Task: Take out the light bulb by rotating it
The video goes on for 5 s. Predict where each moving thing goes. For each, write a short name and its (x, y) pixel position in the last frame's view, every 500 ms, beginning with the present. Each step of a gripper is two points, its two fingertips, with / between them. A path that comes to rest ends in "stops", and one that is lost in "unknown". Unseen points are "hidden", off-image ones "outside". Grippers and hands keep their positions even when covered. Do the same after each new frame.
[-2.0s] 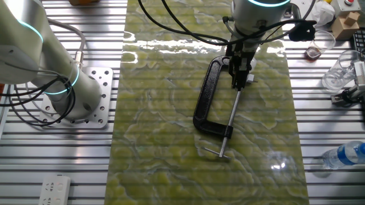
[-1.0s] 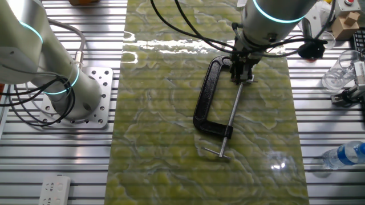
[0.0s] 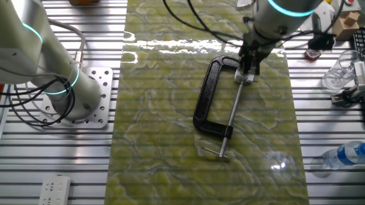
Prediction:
gripper: (242, 67)/(242, 67) (252, 57)/(252, 57) (257, 55)/(257, 55) (256, 55)/(256, 56) (255, 51)/(256, 64) (256, 53)/(254, 69) (255, 56)/(253, 72) (254, 58)/(252, 73) stops

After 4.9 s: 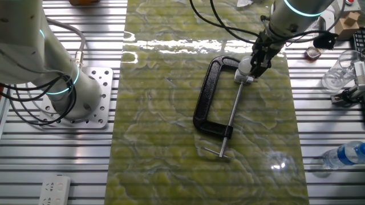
gripper: (252, 58)/(251, 74) (253, 58)/(251, 74) (252, 58)/(251, 74) (251, 57)/(249, 73) (250, 58)/(250, 73) (247, 59)/(248, 75) (247, 59)/(249, 75) (246, 61)/(248, 73) (245, 61)/(249, 73) (244, 62)/(250, 73) (242, 62)/(251, 72)

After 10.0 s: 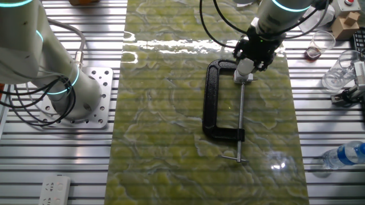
gripper: (239, 64)/(251, 70) (238, 66)/(252, 69) (237, 65)/(254, 69) (235, 61)/(257, 70) (239, 57)/(255, 73) (243, 55)/(251, 76) (245, 56)/(248, 77) (245, 56)/(248, 77) (244, 57)/(249, 78) (244, 61)/(248, 76) (244, 63)/(247, 75)

